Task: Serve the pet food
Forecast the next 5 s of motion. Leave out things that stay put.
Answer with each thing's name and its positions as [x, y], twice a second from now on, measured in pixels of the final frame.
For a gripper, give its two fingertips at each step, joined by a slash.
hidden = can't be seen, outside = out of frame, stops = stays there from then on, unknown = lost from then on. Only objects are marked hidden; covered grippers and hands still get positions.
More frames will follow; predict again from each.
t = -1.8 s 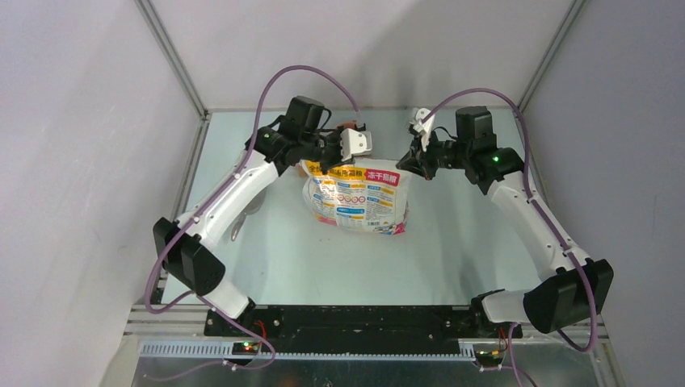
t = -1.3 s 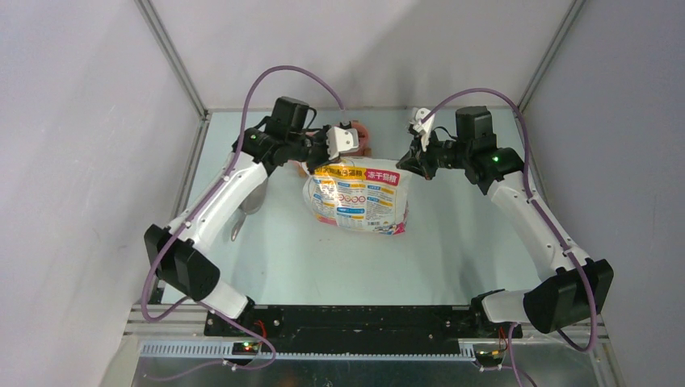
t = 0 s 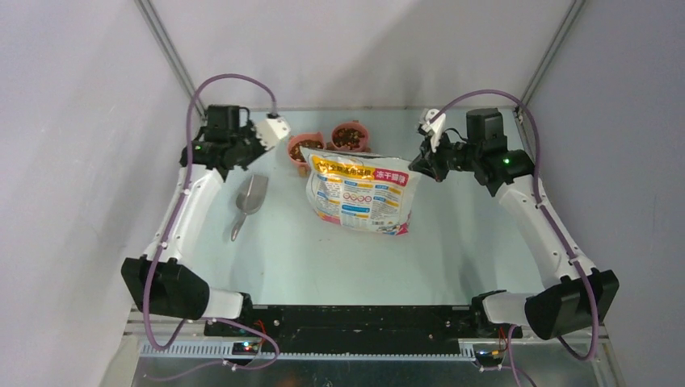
robot's left gripper: [257, 150]/[257, 150] [232, 135]/[240, 144] [281, 130]/[297, 153] [317, 134]/[326, 161] [336, 142]/[341, 167] [343, 162]/[343, 162] [341, 162]/[341, 162] [334, 160]/[334, 160] [332, 161]/[332, 161] [332, 160]/[332, 160] [318, 161]/[318, 161]
robot's right gripper: [411, 165]/[411, 165] [409, 165]/[418, 145] [370, 170]/[377, 147] [359, 169]/[363, 154] [357, 166]/[357, 166] [358, 166]/[358, 166] [362, 165]/[362, 165] [381, 165]/[381, 165] [391, 164]/[391, 164] [403, 165]/[403, 165] [449, 164]/[449, 164]

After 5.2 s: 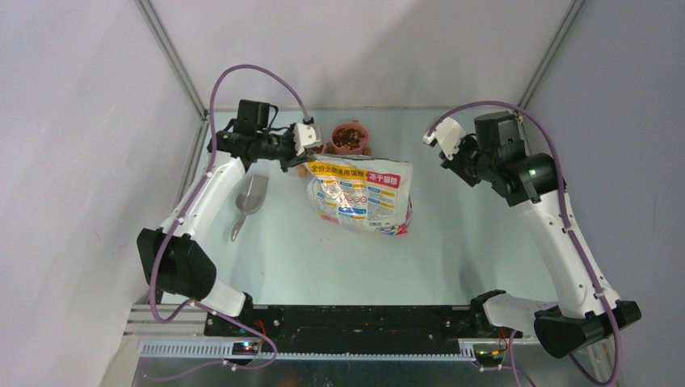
robot's left gripper: [315, 157]/[315, 158] [295, 127]/[304, 146] [292, 124]/[310, 143] [298, 129]/[315, 140] [295, 119]/[314, 129] [329, 132]/[339, 156] [336, 137]/[341, 162] [342, 144]/[345, 167] [343, 157]/[343, 161] stops
robot's right gripper: [457, 165]/[457, 165] [453, 154]/[460, 147] [391, 151]/[399, 142] [369, 153]/[376, 147] [365, 159]/[375, 151] [353, 165]/[362, 150] [355, 170]/[355, 170] [358, 165]/[358, 165] [364, 167]/[364, 165] [374, 164]/[374, 164] [381, 164]/[381, 164]

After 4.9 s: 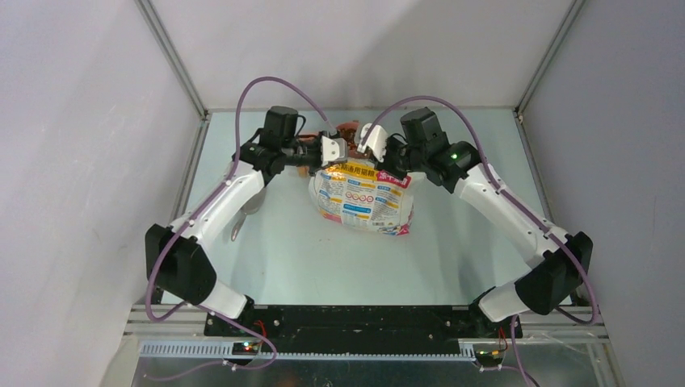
robot's left gripper: [345, 159]/[345, 159] [342, 161]/[342, 161] [332, 160]/[332, 160] [332, 160]/[332, 160] [330, 159]/[330, 159] [320, 154]/[320, 155] [287, 142]/[291, 149] [280, 135]/[289, 150] [308, 129]/[317, 150] [320, 137]/[326, 159] [322, 143]/[327, 165]
robot's right gripper: [380, 164]/[380, 164] [387, 166]/[387, 166] [413, 169]/[413, 169] [415, 169]/[415, 169] [417, 170]/[417, 170] [418, 172]/[418, 172] [428, 181]/[432, 173] [419, 181]/[435, 153] [374, 182]/[384, 156] [357, 172]/[363, 156] [358, 166]/[358, 166]

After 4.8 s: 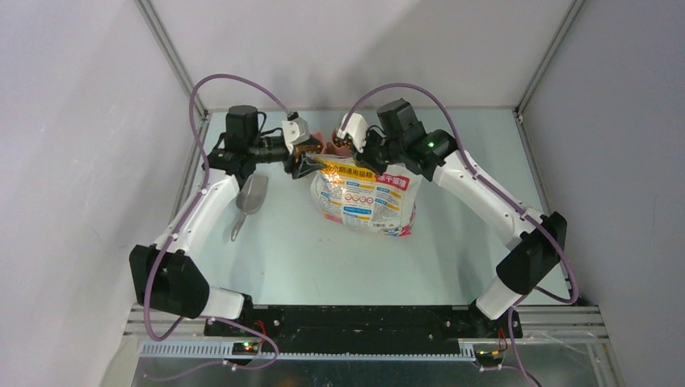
printed pet food bag: [365, 195] [375, 201] [379, 205] [378, 206] [377, 206] [373, 205] [370, 204] stops
robot's left gripper: [322, 143]/[327, 165] [323, 143]/[327, 165] [340, 176]/[340, 182] [337, 184]/[337, 184] [337, 183]/[337, 183] [330, 181]/[330, 181] [327, 178]/[327, 178] [321, 176]/[321, 176] [320, 176]/[320, 176] [327, 167]/[328, 176] [327, 164]/[328, 176]
robot's right gripper: [356, 164]/[356, 164] [368, 172]/[368, 172] [372, 178]/[372, 178] [347, 180]/[347, 158] [334, 179]/[335, 165] [347, 176]/[348, 174] [356, 174]/[356, 174] [391, 170]/[392, 169] [393, 174]/[394, 169] [367, 180]/[367, 175] [365, 178]/[365, 178]

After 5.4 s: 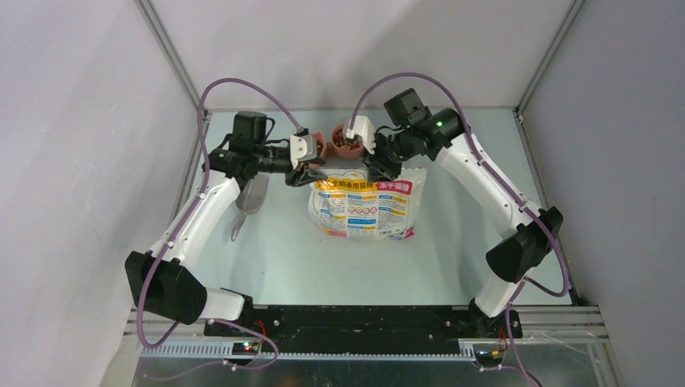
robot's left gripper: [327, 164]/[328, 177] [327, 164]/[328, 178] [327, 164]/[328, 178] [327, 165]/[328, 180] [327, 165]/[328, 180] [327, 164]/[328, 179] [337, 164]/[338, 181] [342, 165]/[342, 181] [338, 163]/[339, 179] [318, 155]/[322, 172] [314, 156]/[317, 173]
robot's right gripper: [369, 180]/[370, 175] [379, 178]/[379, 178] [390, 175]/[390, 175] [395, 177]/[396, 173] [400, 176]/[401, 175] [408, 176]/[408, 176] [416, 179]/[416, 177] [411, 180]/[413, 174] [362, 182]/[363, 173] [348, 177]/[348, 172] [344, 178]/[344, 175]

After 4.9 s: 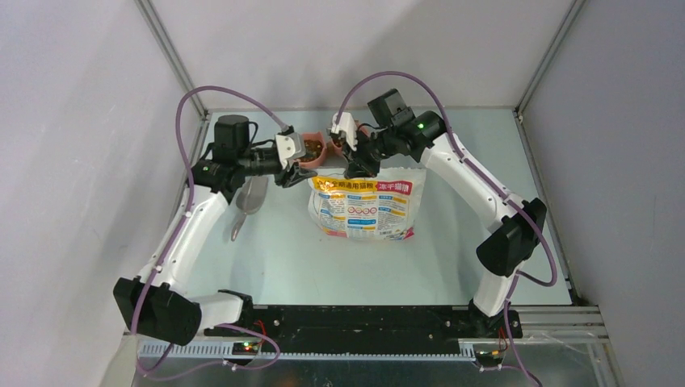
robot's left gripper: [314, 156]/[318, 173] [313, 159]/[317, 175] [313, 159]/[317, 175] [312, 158]/[316, 174] [306, 155]/[311, 172] [302, 157]/[307, 173] [311, 159]/[315, 176] [335, 159]/[336, 176] [344, 172]/[344, 172] stops
robot's right gripper: [345, 177]/[345, 176] [337, 175]/[337, 175] [333, 176]/[333, 173] [330, 176]/[330, 176] [325, 173]/[325, 173] [317, 175]/[317, 175] [323, 178]/[325, 164] [349, 177]/[350, 168] [344, 172]/[344, 172] [348, 172]/[348, 172] [367, 172]/[367, 172]

